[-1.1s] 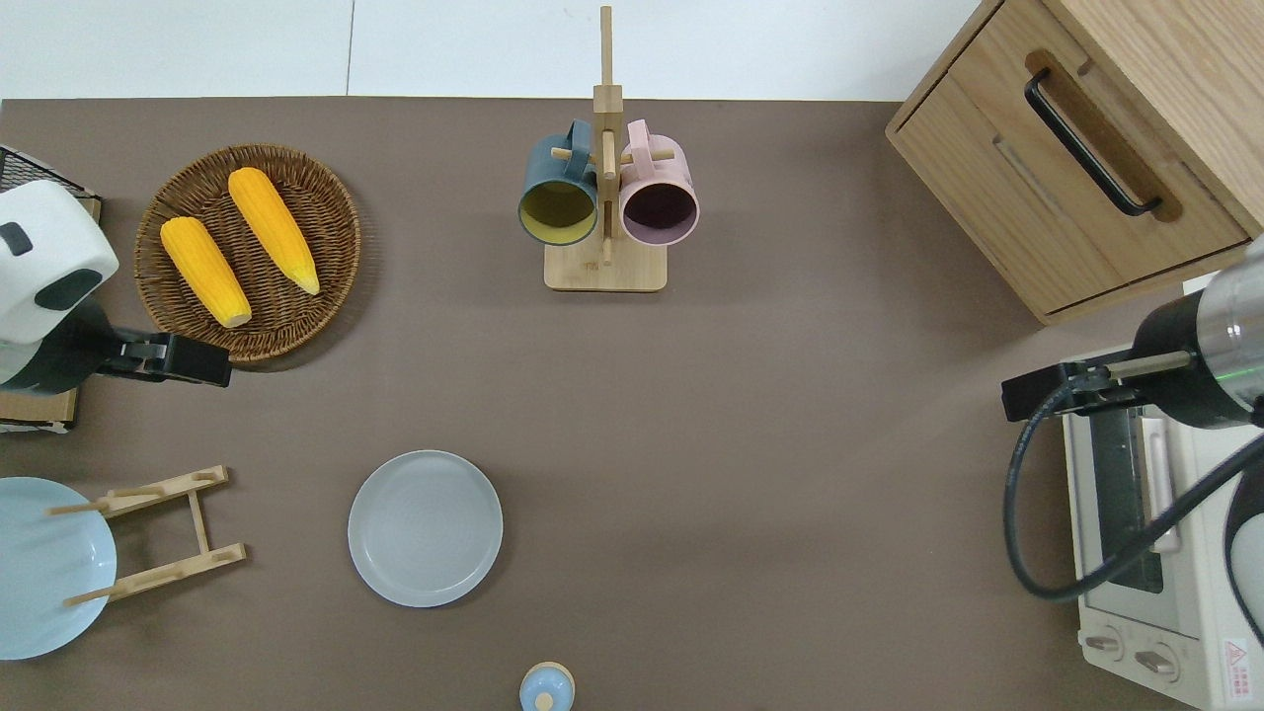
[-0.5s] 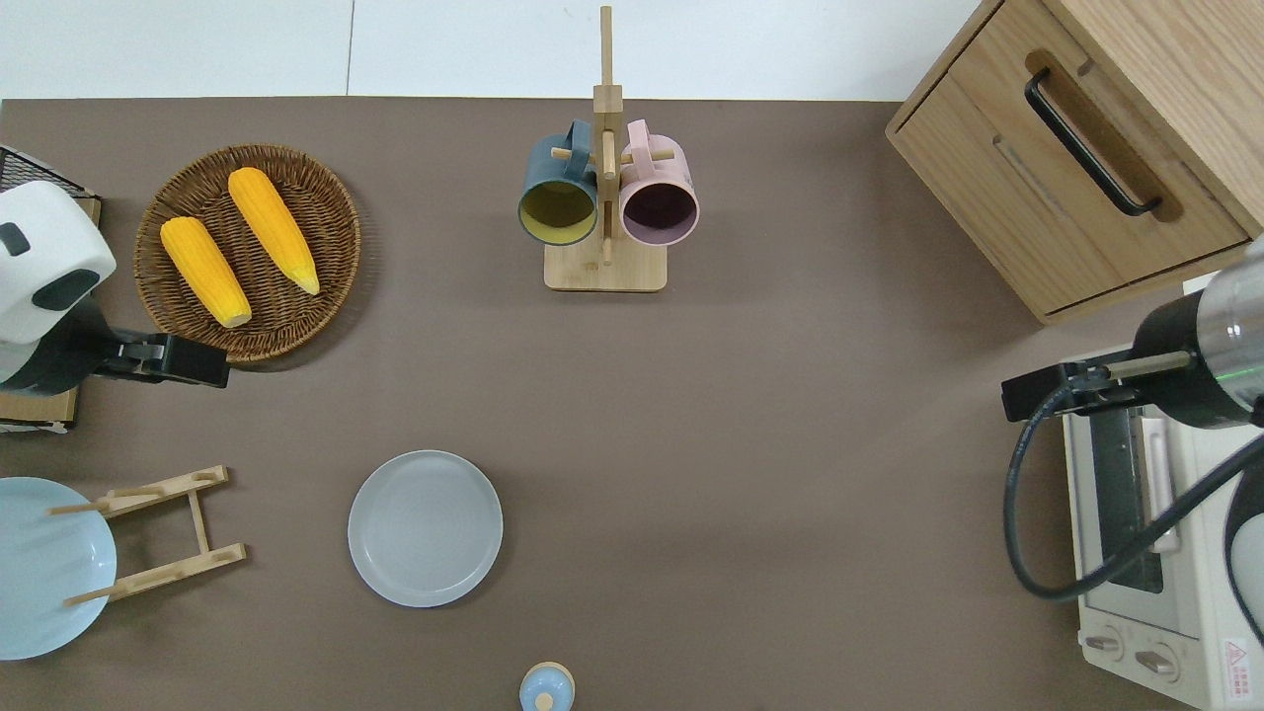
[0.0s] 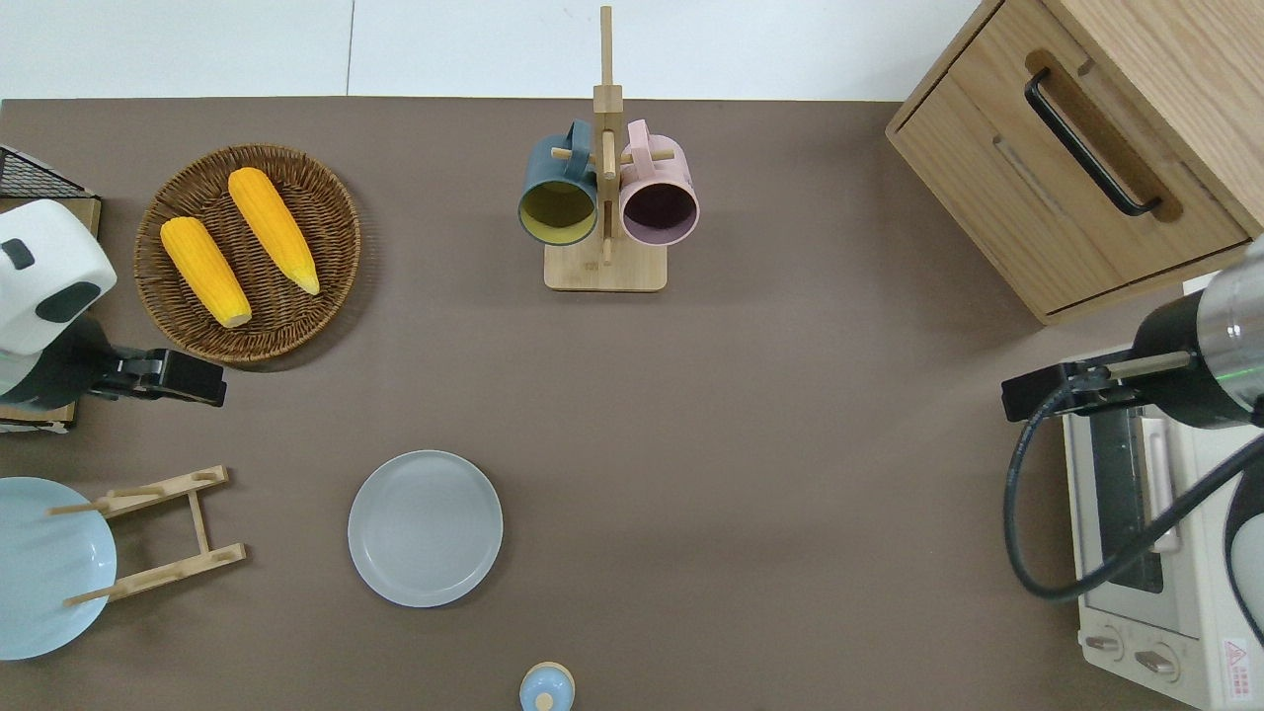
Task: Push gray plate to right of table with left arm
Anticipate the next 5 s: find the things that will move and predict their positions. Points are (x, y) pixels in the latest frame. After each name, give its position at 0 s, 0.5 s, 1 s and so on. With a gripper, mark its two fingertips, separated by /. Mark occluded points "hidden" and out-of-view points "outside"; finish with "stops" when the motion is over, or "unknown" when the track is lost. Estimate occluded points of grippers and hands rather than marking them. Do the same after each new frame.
gray plate: (425, 527) (425, 527) (425, 527) (425, 527) (425, 527) (442, 523) (479, 512) (535, 503) (630, 495) (724, 486) (778, 484)
robot's left gripper: (241, 410)/(147, 406) (297, 474)/(214, 473) (342, 500)/(269, 500) (381, 519)/(310, 519) (390, 522)/(323, 522) (369, 521)/(354, 521) (389, 517)/(386, 517) (481, 501)/(479, 501) (588, 498)/(586, 499) (683, 500)/(681, 501) (719, 497)/(701, 502)

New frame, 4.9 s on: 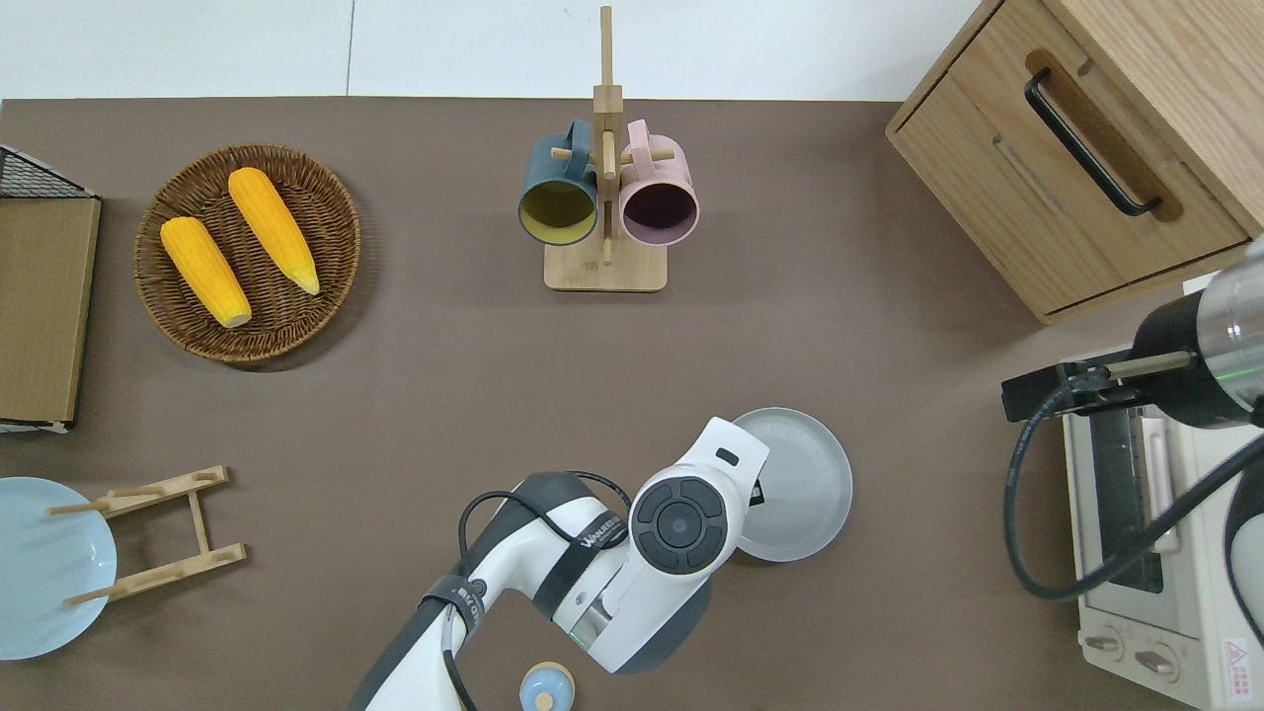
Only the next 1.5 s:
robot's left gripper: (712, 500)/(707, 501) (728, 484)/(673, 499) (662, 448)/(587, 464) (533, 430)/(450, 432)

